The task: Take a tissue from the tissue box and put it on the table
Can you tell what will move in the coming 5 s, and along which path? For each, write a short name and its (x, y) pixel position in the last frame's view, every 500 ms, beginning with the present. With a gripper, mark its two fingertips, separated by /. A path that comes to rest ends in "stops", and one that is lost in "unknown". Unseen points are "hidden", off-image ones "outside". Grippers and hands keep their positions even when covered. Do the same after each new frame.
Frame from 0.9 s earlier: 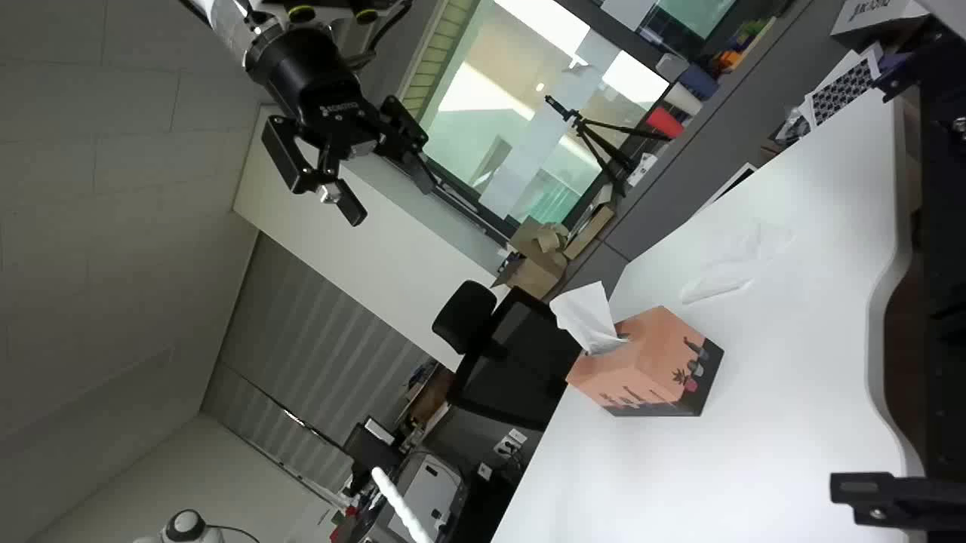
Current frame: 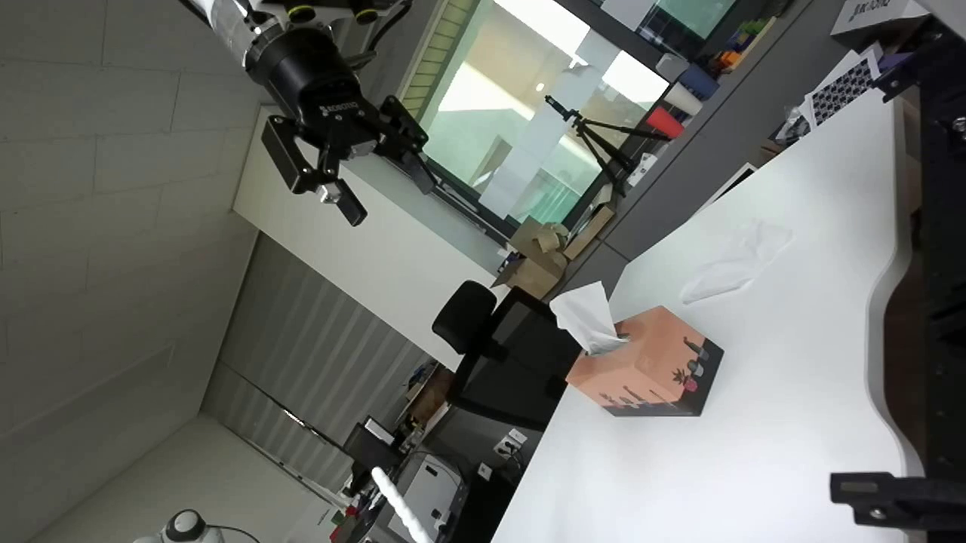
white tissue: (587, 318) (587, 318) (587, 318) (587, 318) (588, 319) (589, 319) (590, 320) (596, 274) (603, 229) (611, 186) (654, 176)
black two-finger gripper: (359, 220)/(429, 189) (414, 237)/(469, 206) (492, 255)/(528, 225) (532, 270)/(559, 242) (544, 289)/(568, 263) (555, 307)/(574, 285) (566, 326)/(581, 306) (567, 277)/(578, 262) (567, 228)/(574, 219) (570, 182)/(573, 178) (607, 175)/(608, 171)

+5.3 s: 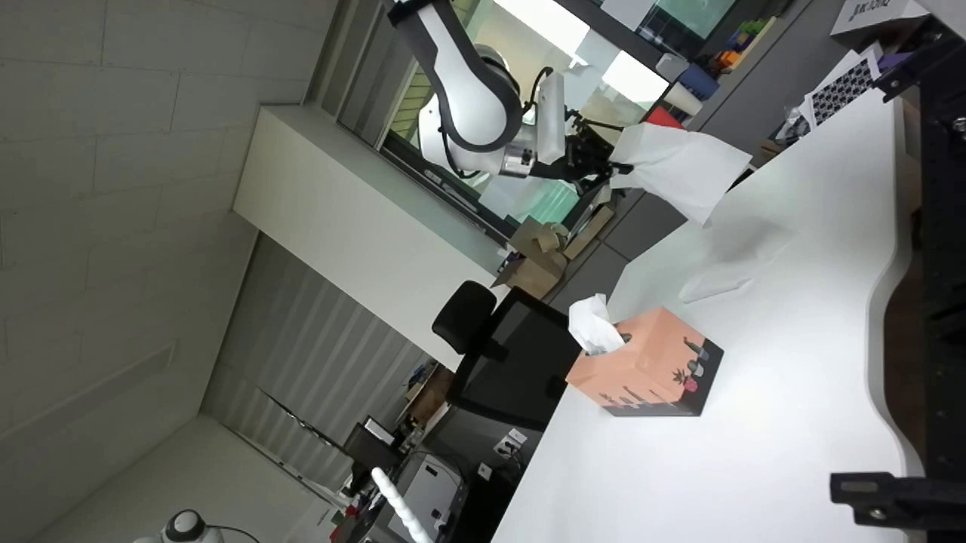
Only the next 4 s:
white tissue: (682, 169) (689, 169) (688, 172) (687, 187) (702, 211) (724, 227) (739, 235) (746, 224) (776, 219)
black two-finger gripper: (631, 170)/(631, 166) (638, 170)/(638, 167) (638, 172)/(638, 169) (640, 183)/(642, 180) (659, 202)/(660, 198) (690, 219)/(691, 214) (704, 230)/(707, 220) (671, 222)/(679, 191) (648, 208)/(654, 163)

